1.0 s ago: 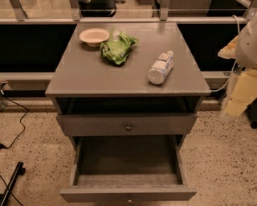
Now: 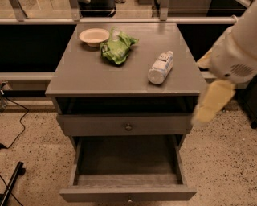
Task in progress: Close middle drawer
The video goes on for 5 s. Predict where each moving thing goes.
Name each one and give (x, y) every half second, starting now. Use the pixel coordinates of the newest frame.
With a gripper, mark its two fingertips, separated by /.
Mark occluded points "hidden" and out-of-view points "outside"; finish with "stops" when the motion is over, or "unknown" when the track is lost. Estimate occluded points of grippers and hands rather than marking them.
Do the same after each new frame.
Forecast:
robot gripper: (197, 64)/(196, 124) (161, 98)/(159, 158) (126, 132)/(121, 191) (131, 140)/(125, 195) (135, 157)/(128, 204) (138, 167)/(132, 204) (146, 179)/(140, 204) (145, 182)/(140, 204) (143, 195)/(141, 204) (145, 204)/(145, 204) (148, 204)/(148, 204)

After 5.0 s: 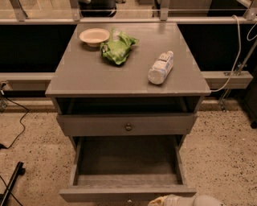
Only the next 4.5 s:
gray wooden drawer with knob: (128, 171) (128, 167) (128, 161) (128, 155) (128, 150) (128, 149) (128, 145) (128, 142) stops
robot gripper: (148, 204)/(148, 204) (147, 197)/(146, 200) (143, 185)/(143, 188) (141, 178)/(141, 181) (142, 177)/(141, 179) (147, 169)/(146, 171) (153, 162)/(152, 165) (159, 158)/(158, 160) (165, 156)/(164, 158) (169, 155)/(168, 157)

